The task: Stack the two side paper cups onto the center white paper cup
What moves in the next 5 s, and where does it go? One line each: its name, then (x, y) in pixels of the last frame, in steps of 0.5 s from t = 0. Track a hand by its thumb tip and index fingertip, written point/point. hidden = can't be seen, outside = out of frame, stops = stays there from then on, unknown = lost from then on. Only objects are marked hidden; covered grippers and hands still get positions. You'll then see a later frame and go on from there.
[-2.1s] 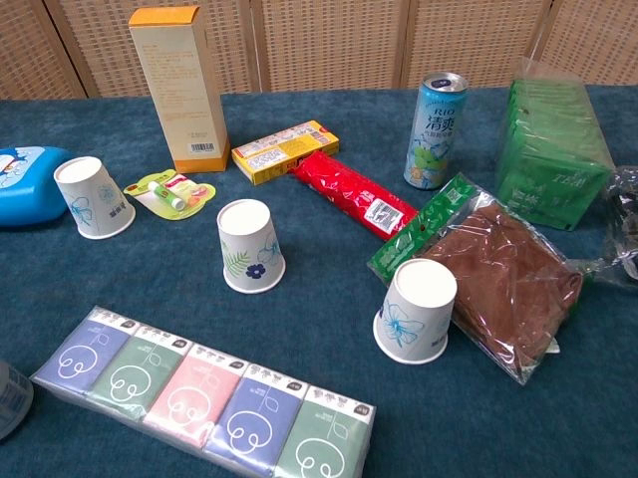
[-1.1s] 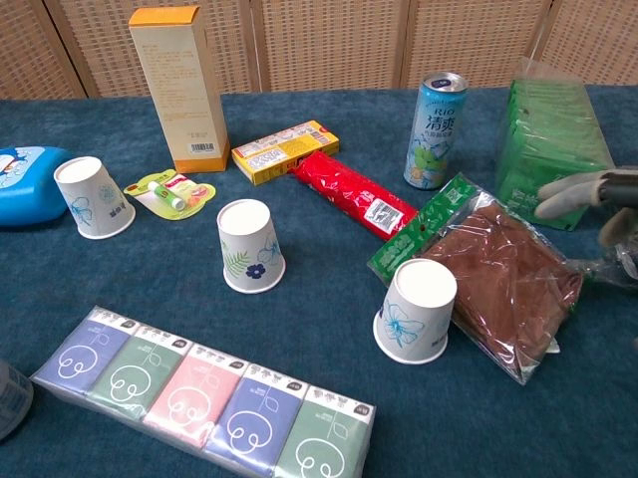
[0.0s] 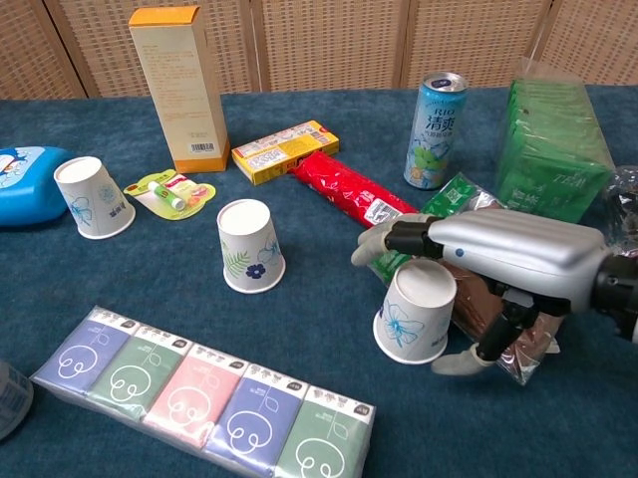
white paper cup with blue flowers: (416, 311) (426, 317) (437, 304) (414, 264) (322, 212) (258, 181) (236, 176) (230, 184) (240, 191) (242, 202) (243, 217)
right robot hand: (435, 366)/(355, 261) (421, 336)/(381, 294) (420, 300)/(398, 295) (393, 257)/(372, 255) (294, 204)/(278, 203) (225, 174)/(212, 172) (204, 171)/(192, 169) (197, 183)/(186, 180) (211, 191)/(191, 177) (227, 205)/(168, 142) (241, 198)/(173, 115)

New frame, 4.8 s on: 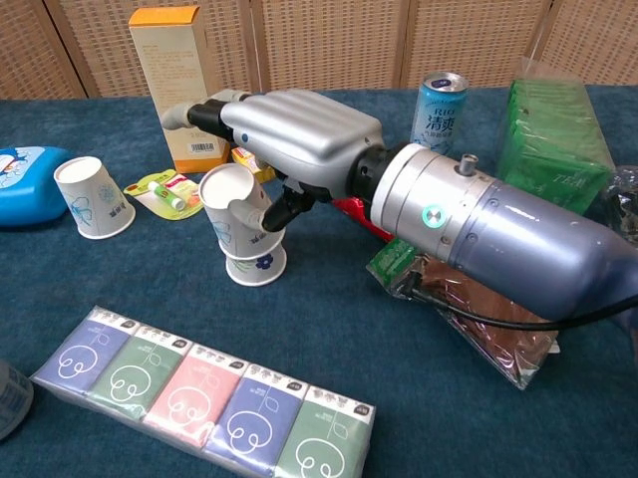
white paper cup with blue flowers: (240, 211) (248, 225) stops
white paper cup with blue flowers: (95, 198) (95, 198) (95, 198) (95, 198) (95, 198) (95, 198) (95, 198) (95, 199) (95, 200) (110, 166) (147, 94)
right robot hand: (232, 205)/(164, 123) (254, 186)/(185, 103) (431, 173)/(363, 29) (573, 167)/(525, 27) outside outside outside outside outside outside outside
left robot hand: outside outside outside outside outside (0, 204)/(42, 108) (53, 216)/(96, 130) (87, 219)/(115, 157) (97, 216)/(110, 178) (110, 181)/(124, 138) (144, 109)/(161, 60)

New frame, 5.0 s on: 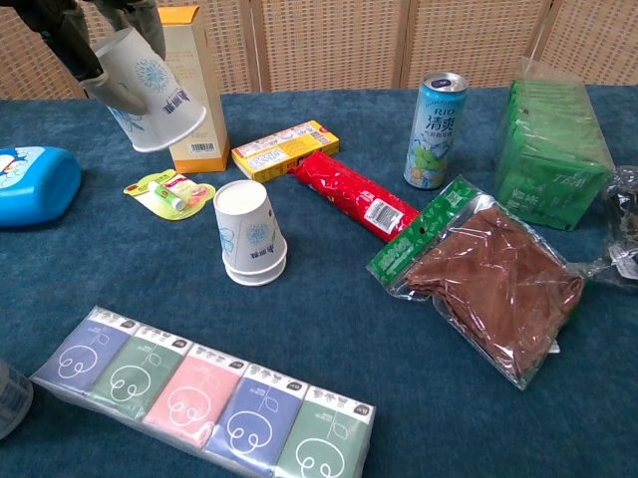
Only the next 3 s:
white paper cup with blue flowers: (147, 94) (186, 138) (214, 163) (231, 181) (249, 219) (251, 228) (251, 228)
left robot hand: (144, 109)/(161, 60) (183, 155)/(204, 111) (210, 183)/(232, 136) (220, 191)/(243, 141) (220, 188)/(246, 135) (189, 175)/(234, 90) (59, 130)/(20, 0)

